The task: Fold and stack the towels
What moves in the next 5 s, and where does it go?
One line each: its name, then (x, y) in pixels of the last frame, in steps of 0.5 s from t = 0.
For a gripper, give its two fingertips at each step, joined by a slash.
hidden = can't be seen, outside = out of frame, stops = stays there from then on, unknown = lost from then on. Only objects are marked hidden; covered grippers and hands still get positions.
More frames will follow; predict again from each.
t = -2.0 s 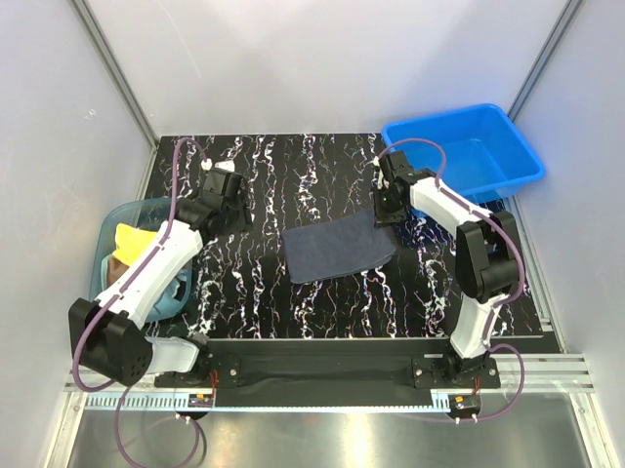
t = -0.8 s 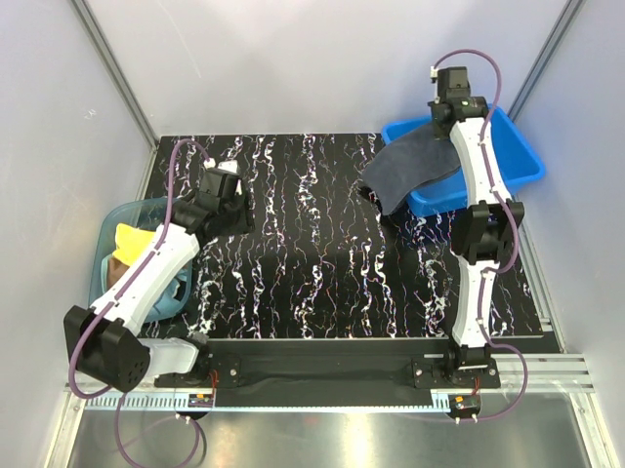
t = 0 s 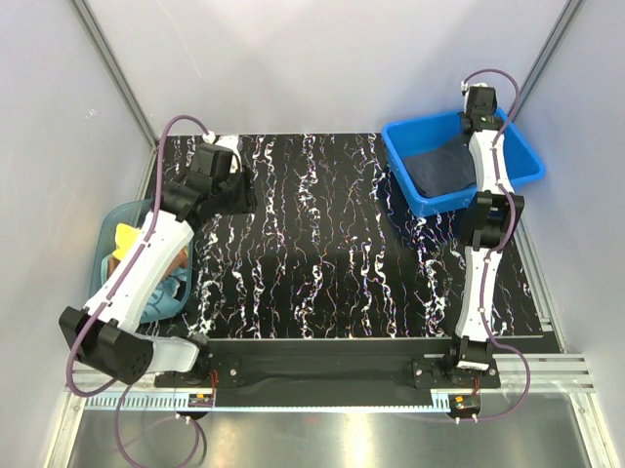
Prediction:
yellow chick towel: (146, 248) (146, 248) (159, 236) (192, 207) (225, 177) (253, 179) (275, 222) (289, 250) (289, 251) (288, 254) (285, 262)
robot's left gripper: (238, 204)/(256, 203) (234, 201)/(252, 200) (145, 212)/(163, 204) (140, 257)/(140, 257) (178, 164)/(178, 164) (271, 215)/(271, 215) (257, 224)/(273, 219) (273, 177)/(284, 174) (286, 190)/(295, 189) (296, 199)/(296, 199) (288, 225)/(288, 225)
robot's right gripper: (477, 140)/(477, 140) (473, 140)/(502, 137) (346, 125)/(378, 116) (340, 159)/(369, 150) (344, 155)/(375, 145) (353, 172)/(385, 166) (340, 199)/(353, 198) (322, 169)/(337, 174) (317, 171)/(332, 175) (325, 196)/(327, 197) (326, 201)/(326, 201)

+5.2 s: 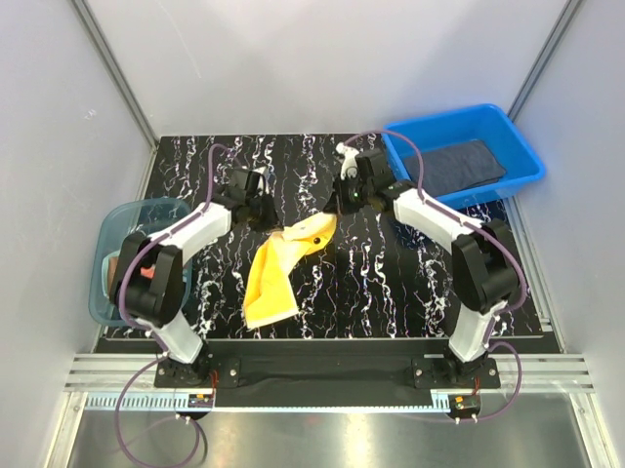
yellow chick towel: (283, 265) (282, 272) (285, 272) (284, 272) (283, 268) (292, 232) (334, 227) (380, 260) (385, 267) (358, 272) (358, 272)
robot's left gripper: (282, 228)/(282, 228) (279, 237)/(279, 237) (286, 237)/(286, 237) (279, 234)/(279, 234) (276, 235)/(276, 235) (269, 163)/(269, 163) (258, 151)/(258, 151) (247, 152)/(247, 152) (294, 206)/(301, 207) (285, 241)/(292, 241) (316, 249)/(322, 252)
robot's right gripper: (326, 210)/(326, 210) (350, 245)/(352, 245) (350, 241)/(360, 247) (343, 263)/(353, 266) (336, 262)/(339, 263) (353, 185)/(353, 185) (371, 170)/(371, 170) (400, 201)/(400, 201) (355, 204)/(355, 204) (327, 213)/(327, 213) (326, 213)/(326, 213)

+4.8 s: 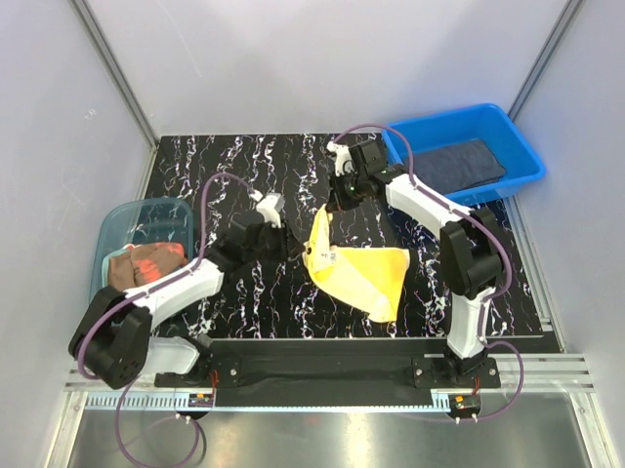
yellow chick towel: (357, 272) (358, 272) (358, 272) (358, 272) (360, 272) (360, 272) (358, 258) (354, 239) (351, 220) (347, 233) (346, 237)
robot's left gripper: (298, 246)/(304, 247) (316, 249)/(321, 251) (312, 261)/(318, 262) (304, 264)/(312, 265) (308, 263)/(315, 265) (313, 258)/(317, 259) (314, 256)/(320, 257) (315, 256)/(315, 256) (299, 177)/(299, 177) (298, 204)/(298, 204) (289, 175)/(289, 175)
robot's right gripper: (327, 211)/(327, 211) (328, 212)/(328, 212) (325, 210)/(325, 210) (325, 210)/(325, 210) (324, 210)/(324, 210) (323, 211)/(323, 211) (322, 211)/(322, 211) (326, 204)/(326, 204) (349, 146)/(349, 146) (386, 199)/(386, 199) (369, 161)/(369, 161)

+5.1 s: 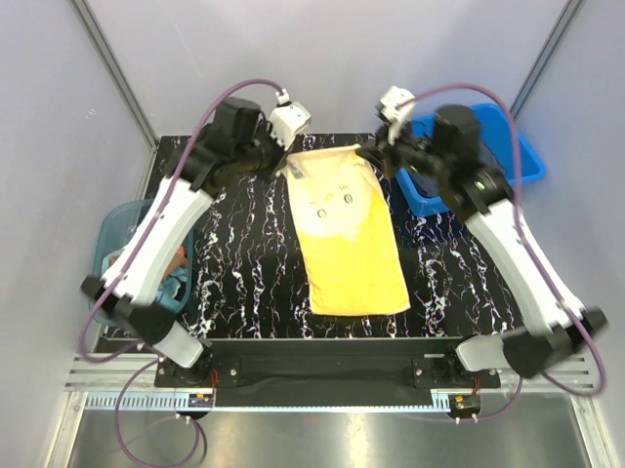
yellow chick towel: (347, 236) (298, 187) (316, 195) (326, 229) (317, 236) (309, 214) (310, 200) (323, 197) (331, 248) (317, 252) (297, 239)
robot's left gripper: (284, 163)/(284, 163) (272, 128)/(272, 128) (273, 146)/(273, 146) (276, 179)/(276, 179) (276, 147)/(276, 147) (280, 137)/(280, 137) (279, 124)/(279, 124) (272, 137)/(272, 137) (277, 208)/(277, 208) (280, 144)/(280, 144) (280, 167)/(280, 167)
robot's right gripper: (358, 149)/(358, 149) (340, 139)/(340, 139) (356, 147)/(356, 147) (377, 191)/(377, 191) (356, 147)/(356, 147) (347, 138)/(347, 138) (347, 128)/(347, 128) (370, 147)/(370, 147) (389, 227)/(389, 227) (358, 155)/(358, 155) (346, 164)/(346, 164)

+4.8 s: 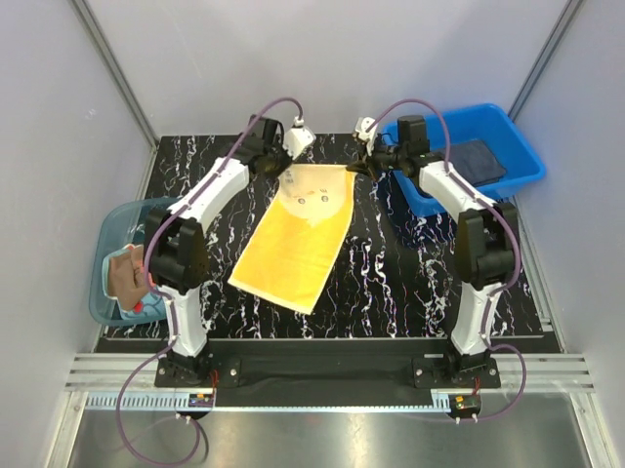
yellow chick towel: (298, 238) (295, 240) (291, 247) (288, 256) (287, 257) (293, 255) (322, 243) stops
robot's left gripper: (280, 169)/(280, 169) (275, 164)/(275, 164) (253, 194)/(253, 194) (236, 235)/(241, 238) (234, 230)/(244, 232) (250, 255)/(257, 255) (267, 251)/(274, 249) (278, 253)/(287, 249) (286, 260)/(295, 255) (285, 262)/(293, 257) (289, 260)/(289, 260)
robot's right gripper: (347, 167)/(347, 167) (339, 173)/(339, 173) (318, 219)/(318, 219) (317, 271)/(317, 271) (314, 284)/(319, 278) (319, 260)/(320, 259) (349, 229)/(352, 228) (352, 220)/(360, 221) (369, 246)/(378, 248) (369, 244)/(377, 246) (370, 249)/(373, 250)

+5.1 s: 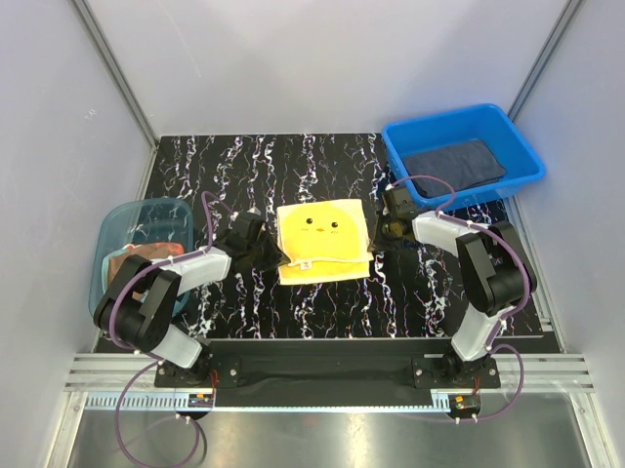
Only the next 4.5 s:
yellow chick towel: (323, 243) (322, 242) (321, 244) (319, 251) (319, 254) (320, 262) (320, 262) (320, 264) stops
robot's left gripper: (289, 260)/(289, 260) (285, 252)/(285, 252) (279, 249)/(279, 249) (278, 277)/(278, 277) (283, 272)/(283, 272) (280, 294)/(280, 294) (285, 266)/(285, 266) (282, 306)/(282, 306) (282, 300)/(286, 299) (281, 305)/(286, 303)
robot's right gripper: (371, 249)/(371, 250) (371, 249)/(371, 249) (363, 238)/(363, 238) (365, 261)/(365, 261) (364, 259)/(364, 259) (368, 276)/(368, 276) (366, 256)/(366, 256) (373, 288)/(373, 288) (374, 279)/(377, 280) (369, 287)/(374, 288)

